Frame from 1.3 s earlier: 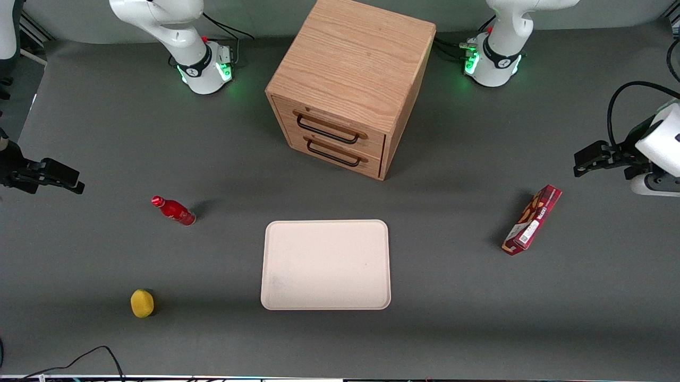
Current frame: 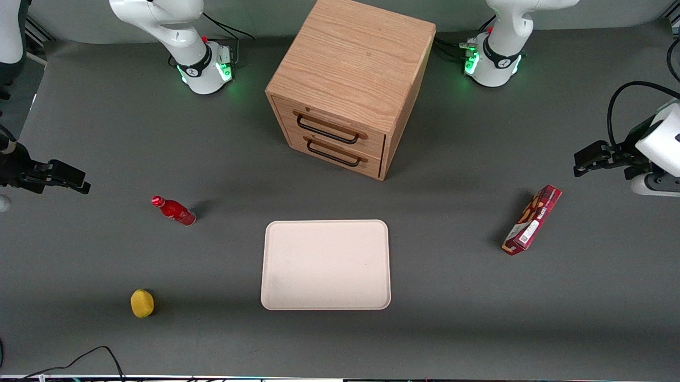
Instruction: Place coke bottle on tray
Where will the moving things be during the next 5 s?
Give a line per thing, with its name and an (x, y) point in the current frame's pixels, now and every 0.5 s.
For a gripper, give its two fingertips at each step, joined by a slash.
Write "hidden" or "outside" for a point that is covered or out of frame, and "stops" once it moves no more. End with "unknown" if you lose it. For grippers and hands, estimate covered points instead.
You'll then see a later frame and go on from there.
red coke bottle: (175, 211) (175, 211) (175, 211) (175, 211) (175, 211) (175, 211) (175, 211) (180, 215) (202, 228) (250, 257) (272, 276)
gripper: (45, 190)/(87, 190) (51, 190)/(92, 191) (96, 219)/(133, 218) (127, 219)/(159, 215) (134, 210)/(162, 205) (144, 208)/(166, 203) (152, 203)/(163, 200) (153, 203)/(163, 201) (172, 214)/(183, 212) (244, 247)/(255, 245) (251, 270)/(262, 269)

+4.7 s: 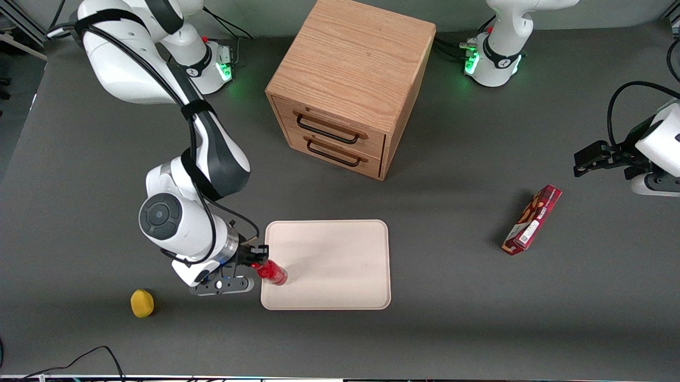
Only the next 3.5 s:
gripper: (251, 263)/(262, 262) (254, 269)/(265, 268) (250, 270)/(268, 268) (192, 266)/(230, 265) (109, 239)/(150, 239) (80, 193)/(119, 196) (51, 185)/(90, 188) (47, 180)/(87, 181)

